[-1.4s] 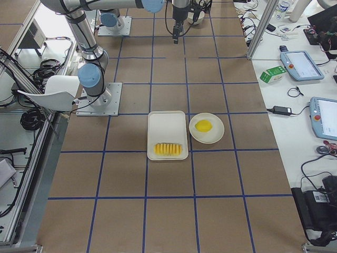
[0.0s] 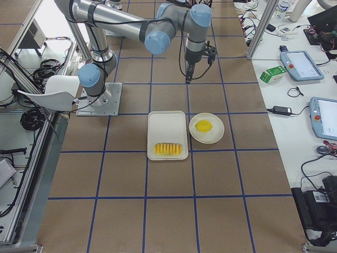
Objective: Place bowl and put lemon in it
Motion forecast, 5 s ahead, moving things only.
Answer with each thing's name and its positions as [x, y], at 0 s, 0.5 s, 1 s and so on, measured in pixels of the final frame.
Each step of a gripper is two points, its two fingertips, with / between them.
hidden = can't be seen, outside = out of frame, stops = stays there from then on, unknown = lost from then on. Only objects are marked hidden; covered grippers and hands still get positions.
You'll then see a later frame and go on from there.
yellow lemon: [203, 126] [203, 126] [203, 126] [203, 126] [203, 123] [202, 102] [202, 81] [199, 64] [195, 49] [194, 46] [193, 46]
white bowl: hidden hidden [195, 17] [195, 17] [195, 17] hidden hidden hidden [187, 47] [188, 48] [190, 50]
left gripper: [188, 84]/[187, 77] [199, 109]/[197, 102] [208, 131]/[207, 123] [208, 133]/[206, 125] [207, 130]/[206, 123] [205, 108]/[204, 102] [203, 87]/[202, 81] [199, 70]/[199, 64] [195, 55]/[195, 50] [194, 52]/[194, 47] [194, 51]/[193, 46]
right gripper: outside outside [194, 13]/[193, 9] [193, 14]/[193, 10] [193, 15]/[193, 12] [193, 17]/[192, 14] [192, 19]/[192, 17] [190, 29]/[189, 26] [187, 41]/[186, 38] [187, 40]/[187, 37] [189, 36]/[188, 32]

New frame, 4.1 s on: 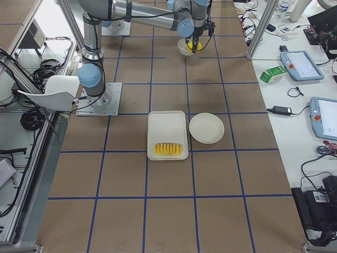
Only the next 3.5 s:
left gripper: [194, 53]/[194, 47] [194, 52]/[194, 46] [194, 51]/[193, 46] [193, 52]/[192, 47] [192, 53]/[191, 48] [191, 50]/[191, 45] [191, 47]/[190, 42] [182, 51]/[181, 45]
right gripper: [186, 44]/[186, 41] [188, 40]/[187, 36] [189, 36]/[188, 31] outside outside outside outside outside

